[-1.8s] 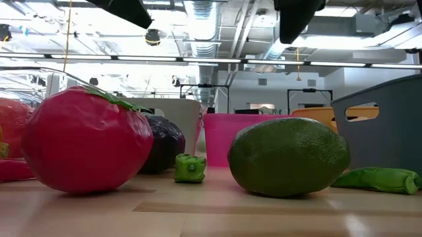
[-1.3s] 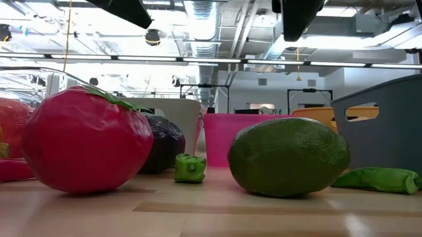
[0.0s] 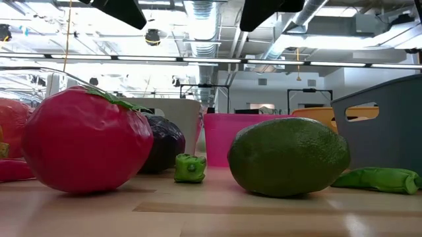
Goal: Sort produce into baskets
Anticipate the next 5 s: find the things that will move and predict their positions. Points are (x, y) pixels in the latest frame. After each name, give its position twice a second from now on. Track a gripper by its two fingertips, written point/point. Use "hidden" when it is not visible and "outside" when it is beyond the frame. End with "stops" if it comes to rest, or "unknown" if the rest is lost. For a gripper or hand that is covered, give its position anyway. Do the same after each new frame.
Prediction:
robot's right gripper: outside/(249, 30) outside/(244, 36) (225, 17)/(239, 50) (224, 17)/(239, 50) (254, 35)/(266, 60) (259, 28)/(272, 57) (260, 45)/(279, 86) (259, 101)/(279, 129) (279, 153)/(291, 160) (269, 149)/(285, 160) (281, 155)/(290, 160)

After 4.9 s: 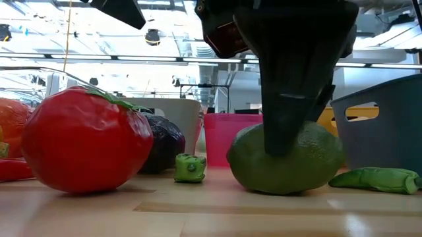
green avocado: (286, 157) (270, 139) (204, 82) (173, 64) (164, 73) hidden hidden hidden hidden hidden hidden
robot's left gripper: (145, 27)/(100, 4) (147, 25)/(103, 3) (143, 17)/outside outside outside outside outside outside outside outside outside
robot's right gripper: (278, 155)/(289, 160) (270, 141)/(278, 149) (199, 42)/(212, 68) (153, 56)/(168, 72) (156, 67)/(171, 80) (158, 68)/(174, 81) (161, 72)/(178, 85) (173, 70)/(188, 87) (192, 35)/(203, 51) outside/(224, 13) outside/(238, 2)

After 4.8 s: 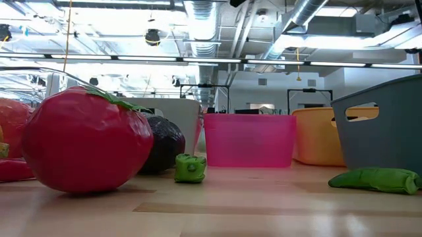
robot's left gripper: outside outside outside outside outside outside outside (320, 67)/(328, 61) (292, 40)/(296, 35) (207, 13)/(206, 8) (146, 26)/(143, 19)
robot's right gripper: outside/(234, 8) outside outside/(281, 6) outside/(285, 5) outside outside outside/(324, 7) outside/(321, 6) outside/(322, 1) (306, 0)/(304, 24) (325, 68)/(316, 96)

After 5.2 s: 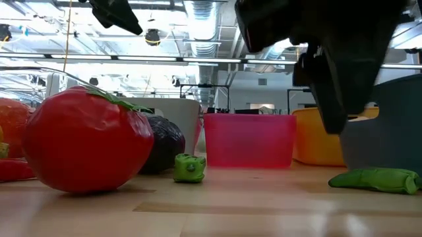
green chili pepper: (377, 180) (377, 180) (377, 180) (377, 180) (377, 180) (377, 180) (377, 180) (372, 180) (365, 179) stops
gray plastic basket: (381, 128) (381, 128) (381, 128) (381, 128) (384, 130) (386, 130) (387, 131) (391, 132) stops
robot's right gripper: (353, 110)/(335, 131) (323, 98)/(300, 125) (338, 112)/(309, 130) (355, 140)/(327, 149) (354, 139)/(326, 149) (351, 146)/(326, 154) (372, 167)/(344, 170) (397, 218)/(364, 209) (325, 138)/(322, 139) (315, 117)/(310, 121) (371, 157)/(345, 161)

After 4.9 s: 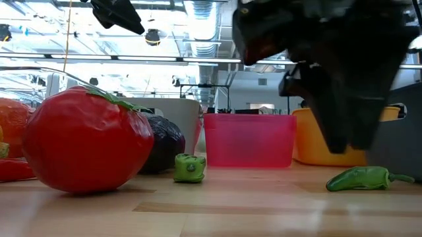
green chili pepper: (365, 179) (363, 179) (354, 168) (330, 124) (318, 97) (320, 96) hidden hidden hidden hidden hidden
robot's left gripper: (144, 31)/(141, 24) (144, 31)/(141, 24) (144, 31)/(141, 24) (144, 31)/(141, 24) (142, 31)/(138, 23) (114, 19)/outside outside outside outside outside outside
robot's right gripper: (359, 147)/(338, 151) (385, 189)/(357, 185) (363, 183)/(359, 183) (339, 99)/(335, 99) (319, 94)/(316, 93) (333, 105)/(328, 104) (339, 110)/(328, 106) stops

